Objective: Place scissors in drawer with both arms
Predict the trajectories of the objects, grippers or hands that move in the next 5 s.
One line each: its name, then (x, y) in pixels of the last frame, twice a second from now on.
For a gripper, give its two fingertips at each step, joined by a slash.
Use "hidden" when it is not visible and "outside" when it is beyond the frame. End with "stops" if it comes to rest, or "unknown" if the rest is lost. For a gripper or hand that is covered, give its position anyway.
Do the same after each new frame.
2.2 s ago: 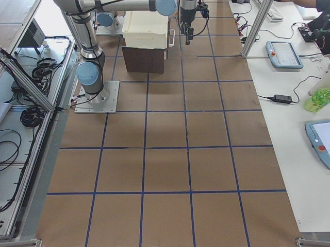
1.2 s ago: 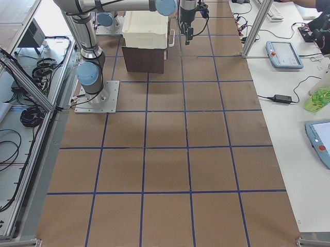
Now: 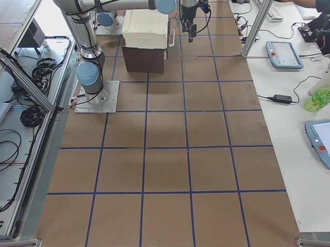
robot's left gripper: outside outside outside outside/(171, 1) (183, 7)/(173, 9) (183, 13)/(173, 14) (183, 15)/(173, 16) (183, 17)/(173, 17) (182, 18)/(173, 18) (181, 19)/(173, 19) (179, 20)/(175, 20)
robot's right gripper: (184, 33)/(191, 42) (191, 29)/(200, 37) (194, 33)/(205, 39) (185, 37)/(196, 43) (178, 38)/(189, 45) (175, 40)/(185, 48) (175, 39)/(185, 47) (174, 39)/(186, 46) (173, 40)/(184, 45) stops

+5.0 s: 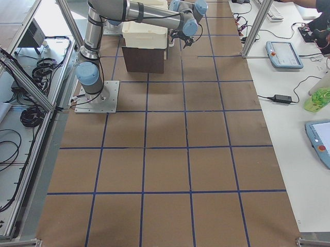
wooden drawer with white handle: (154, 41) (154, 41) (154, 41) (154, 41) (154, 41) (154, 41) (156, 41) (158, 41) (161, 41) (164, 41) (166, 41)
robot's left gripper: (179, 20)/(175, 20) (180, 18)/(177, 18) (181, 16)/(178, 16) (183, 14)/(179, 14) (184, 12)/(180, 12) (185, 9)/(181, 10) (185, 7)/(181, 7) stops
robot's right gripper: (172, 42)/(183, 47) (172, 42)/(183, 48) (171, 42)/(182, 48) (171, 43)/(182, 49) (171, 43)/(182, 49) (171, 43)/(182, 49) (173, 44)/(184, 49) (175, 43)/(187, 49) (179, 43)/(190, 48) (181, 43)/(192, 48) (183, 43)/(194, 48)

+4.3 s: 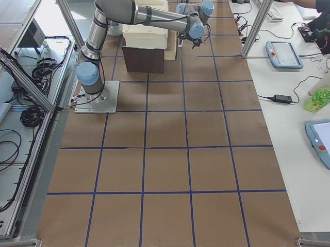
wooden drawer with white handle: (162, 41) (165, 41) (168, 41) (171, 41) (173, 41) (175, 42) (177, 42) (179, 42) stops
robot's right gripper: (180, 43)/(192, 48) (182, 43)/(193, 48) (185, 44)/(196, 49) (188, 43)/(199, 48) (190, 43)/(202, 48) (193, 44)/(204, 49) (194, 45)/(206, 49) (196, 44)/(208, 49) (197, 45)/(209, 49) (198, 41)/(210, 46) (197, 34)/(210, 40)

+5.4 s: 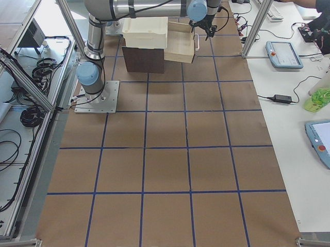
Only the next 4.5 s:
orange-handled scissors: hidden hidden (179, 32) (179, 36) (179, 41) stops
robot's left gripper: (185, 8)/(181, 9) (186, 21)/(182, 22) (184, 34)/(180, 34) (184, 36)/(176, 37) (186, 28)/(173, 29) (186, 9)/(175, 12) outside outside outside outside
robot's right gripper: (192, 32)/(205, 40) (183, 36)/(194, 45) (182, 37)/(187, 49) (182, 38)/(185, 49) (182, 38)/(185, 49) (181, 38)/(185, 49) (181, 38)/(185, 50) (186, 38)/(190, 49) (198, 37)/(202, 47) (190, 33)/(194, 43)

